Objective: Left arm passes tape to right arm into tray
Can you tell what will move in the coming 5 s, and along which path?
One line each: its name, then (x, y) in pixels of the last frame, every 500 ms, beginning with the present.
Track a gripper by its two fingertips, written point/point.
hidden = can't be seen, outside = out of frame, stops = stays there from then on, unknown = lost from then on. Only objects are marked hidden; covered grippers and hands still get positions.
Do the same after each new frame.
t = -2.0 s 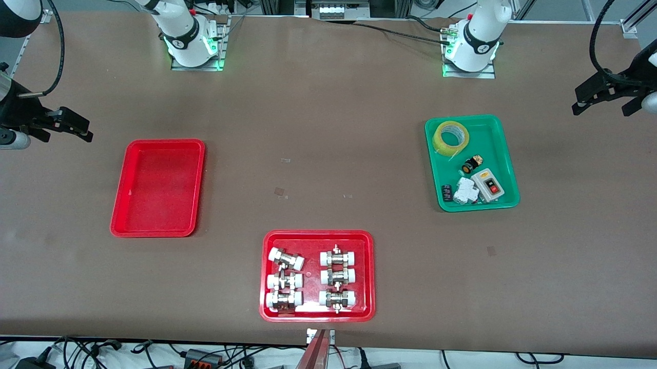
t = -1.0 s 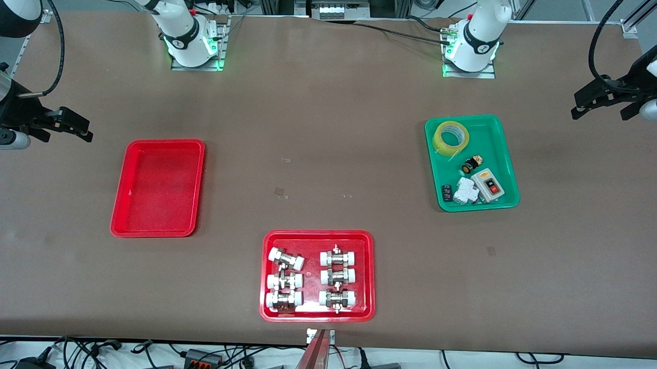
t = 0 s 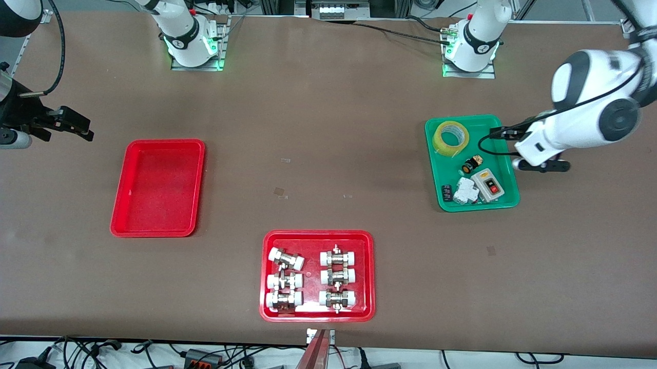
yellow tape roll: (451, 138) (451, 138) (451, 138) (451, 138) (453, 140) (456, 141) (459, 142) (434, 120) (386, 100) (347, 102) (327, 107)
robot's left gripper: (493, 136)/(523, 137) (469, 134)/(496, 134) (461, 135)/(486, 136) (460, 136)/(476, 136) (463, 136)/(470, 136) (464, 137)/(469, 137) (472, 140)/(477, 141) (452, 121)/(459, 122) (401, 93)/(408, 95) (366, 100)/(372, 101) (340, 102)/(347, 102)
robot's right gripper: (51, 137)/(90, 137) (50, 137)/(90, 137) (51, 137)/(90, 137) (51, 137)/(90, 137) (51, 136)/(90, 137) (51, 135)/(91, 135) (54, 134)/(93, 134) (83, 135)/(117, 132) (138, 145)/(161, 137) (203, 139)/(218, 121) (251, 123)/(271, 102)

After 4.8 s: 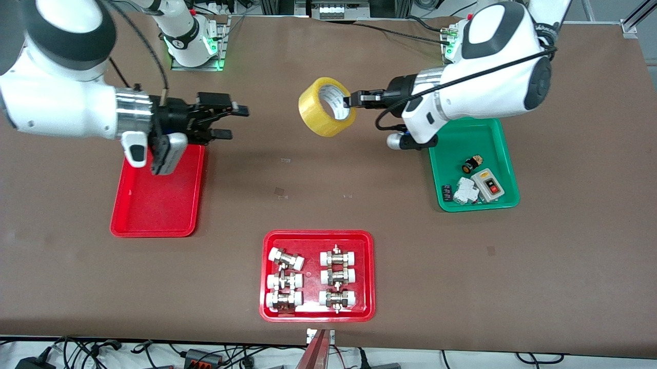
yellow tape roll: (327, 107) (327, 108) (326, 109) (326, 109) (326, 109) (326, 109) (305, 131) (271, 164) (224, 191) (175, 199) (159, 192)
robot's left gripper: (343, 103)/(350, 103) (342, 103)/(348, 103) (343, 104)/(349, 104) (343, 104)/(349, 104) (343, 104)/(349, 104) (343, 104)/(349, 104) (346, 99)/(365, 100) (412, 102)/(445, 101) (481, 108)/(519, 117) (530, 114)/(568, 129) (554, 119)/(593, 134)
robot's right gripper: (234, 133)/(250, 112) (260, 113)/(281, 93) (288, 105)/(313, 85) (296, 111)/(321, 93) (306, 110)/(326, 95) (310, 109)/(325, 99) (309, 111)/(323, 101) (285, 145)/(299, 140) (206, 190)/(213, 193) (157, 197)/(159, 200) (148, 187)/(150, 187)

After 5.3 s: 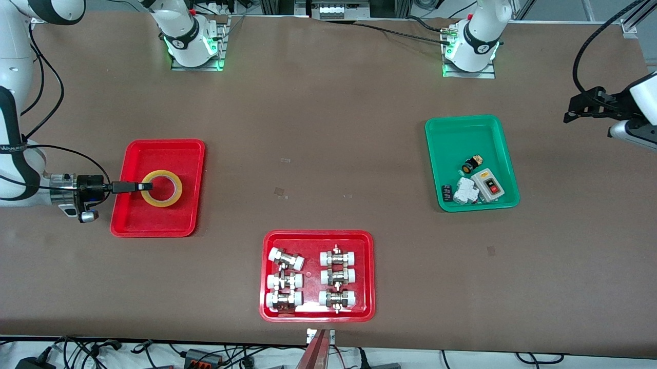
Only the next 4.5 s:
robot's left gripper: (566, 119)/(607, 132) (575, 119)/(620, 132) (575, 114)/(621, 126) (570, 117)/(614, 129) (574, 119)/(618, 128) stops
robot's right gripper: (152, 185)/(153, 185) (150, 181)/(154, 180) (149, 182)/(157, 180) (130, 189)/(146, 182) (75, 185)/(108, 182) (50, 173)/(89, 172) (34, 180)/(76, 180) (30, 175)/(73, 176) (44, 148)/(85, 149) (47, 143)/(87, 143)

